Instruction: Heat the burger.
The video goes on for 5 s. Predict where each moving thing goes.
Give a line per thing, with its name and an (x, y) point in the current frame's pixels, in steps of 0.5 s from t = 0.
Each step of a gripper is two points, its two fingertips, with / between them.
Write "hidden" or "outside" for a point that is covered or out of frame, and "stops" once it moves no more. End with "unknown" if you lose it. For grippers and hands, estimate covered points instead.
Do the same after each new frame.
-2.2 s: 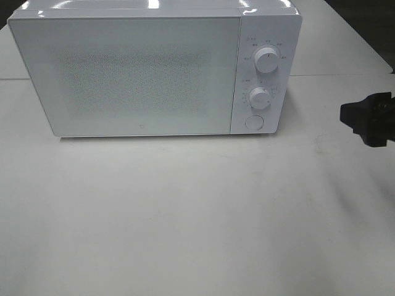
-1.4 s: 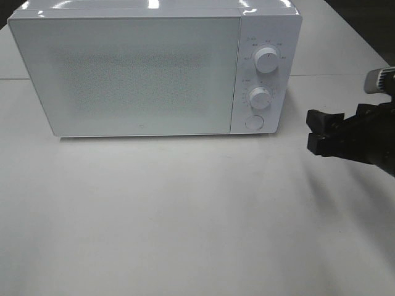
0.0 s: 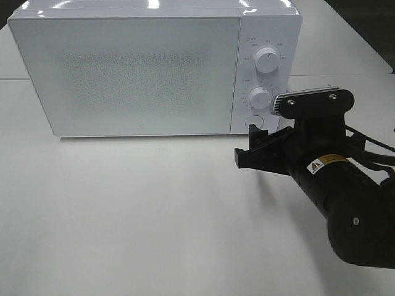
white microwave door: (131, 76) (131, 76) (131, 76) (131, 76) (131, 76) (131, 76) (131, 76) (131, 76) (131, 76) (131, 76) (124, 91)
black robot gripper: (285, 131)/(289, 131) (286, 129)/(289, 132) (285, 135)/(286, 139) (279, 136)/(279, 140) (270, 131)/(270, 135) (261, 123)/(261, 126) (261, 120)/(261, 123) (257, 123)/(257, 127) (256, 122)/(256, 126) (255, 121)/(255, 125) (254, 119)/(254, 122)

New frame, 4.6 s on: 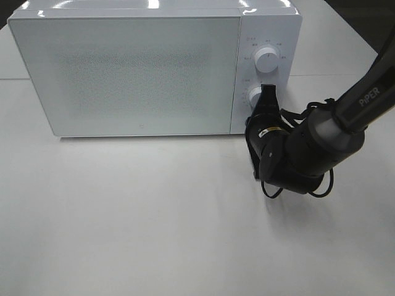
white microwave door: (131, 76) (120, 99) (100, 124) (91, 131) stops
black robot gripper: (255, 121)/(255, 125) (254, 119)/(254, 122) (254, 119)/(254, 122) (262, 113)/(262, 117) (264, 117)/(266, 121) (254, 126)/(258, 129) (239, 130)/(246, 133) (250, 123)/(263, 124) (269, 132)/(269, 104) (277, 132)/(264, 89) (268, 125)/(251, 75)

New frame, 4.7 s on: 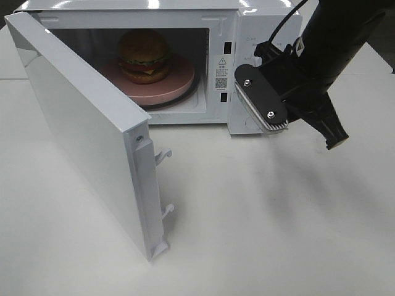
pink plate: (146, 78) (146, 78) (146, 78) (146, 78) (146, 78) (146, 78) (146, 78) (148, 78) (152, 79) (155, 80) (153, 90)
burger: (144, 57) (144, 57) (144, 57) (144, 57) (144, 57) (144, 57) (144, 57) (146, 57) (151, 57) (155, 59) (152, 68)
black robot gripper: (279, 125)/(262, 80) (260, 125)/(244, 71) (240, 120)/(222, 67) (216, 117)/(200, 65) (198, 115)/(184, 67) (187, 111)/(177, 72) (176, 108)/(170, 77) (171, 105)/(167, 82) (174, 101)/(172, 87) (177, 99)/(176, 93) (180, 107)/(177, 101)

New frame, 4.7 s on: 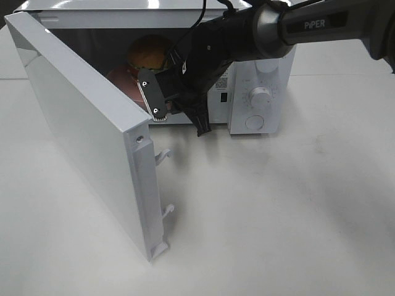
pink plate: (154, 84) (152, 93) (150, 100) (152, 101) (164, 105) (182, 111) (212, 121) (249, 134) (308, 145) (371, 152) (394, 151)
burger: (154, 63) (150, 72) (148, 79) (149, 79) (159, 82) (177, 85) (206, 89) (241, 96) (301, 103) (367, 116) (394, 117)
black robot gripper: (178, 103)/(177, 97) (180, 110)/(178, 104) (182, 116)/(180, 110) (187, 118)/(184, 111) (201, 124)/(198, 117) (222, 131)/(219, 124) (255, 151)/(250, 141) (294, 180)/(287, 166) (350, 202)/(342, 186) outside outside

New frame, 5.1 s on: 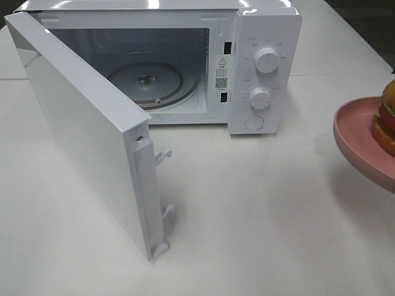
pink plate: (394, 150) hidden hidden hidden hidden hidden (394, 217) stops
black robot gripper: outside outside outside outside outside outside (373, 238)/(381, 226) (362, 230)/(382, 220) (359, 222)/(385, 210) (360, 215)/(389, 200) (361, 208)/(393, 191)

